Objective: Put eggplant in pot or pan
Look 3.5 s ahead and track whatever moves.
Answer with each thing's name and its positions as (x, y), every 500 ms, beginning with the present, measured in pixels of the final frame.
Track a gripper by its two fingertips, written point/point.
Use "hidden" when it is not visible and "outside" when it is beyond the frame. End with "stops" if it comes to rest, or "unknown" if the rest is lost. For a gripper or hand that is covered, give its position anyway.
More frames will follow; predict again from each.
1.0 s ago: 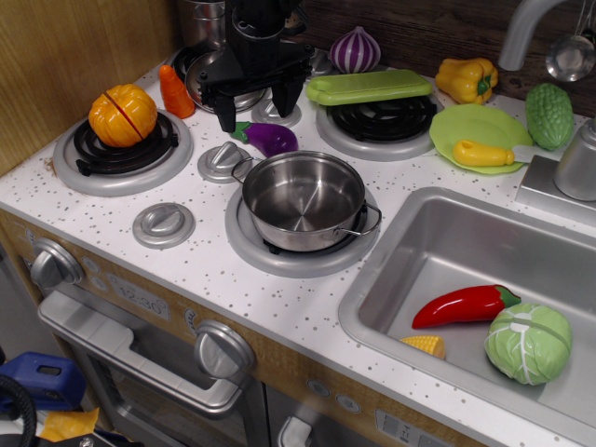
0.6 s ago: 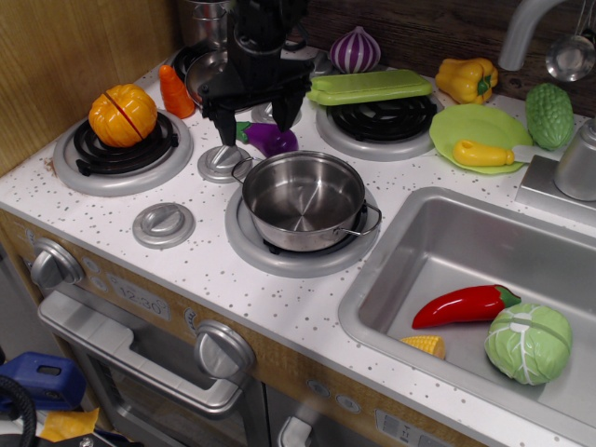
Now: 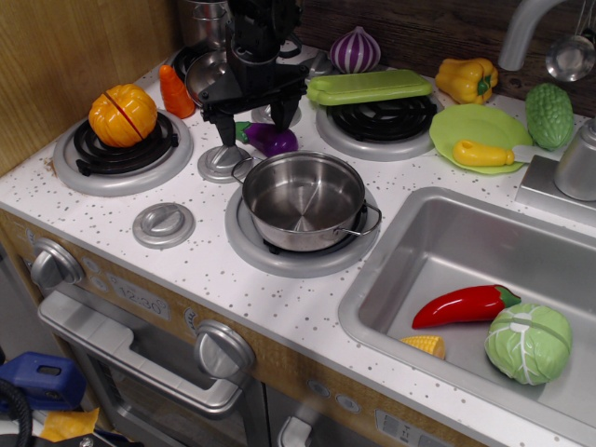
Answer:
purple toy eggplant: (267, 138) (266, 138) (262, 137) (266, 138) (259, 121) (267, 86) (314, 113) (327, 142)
black robot gripper: (229, 146)/(282, 130) (240, 148)/(291, 130) (245, 149)/(292, 129) (250, 151)/(290, 133) (242, 129)/(281, 115) (248, 94)/(288, 85) (295, 123)/(333, 109) (310, 154)/(349, 137)

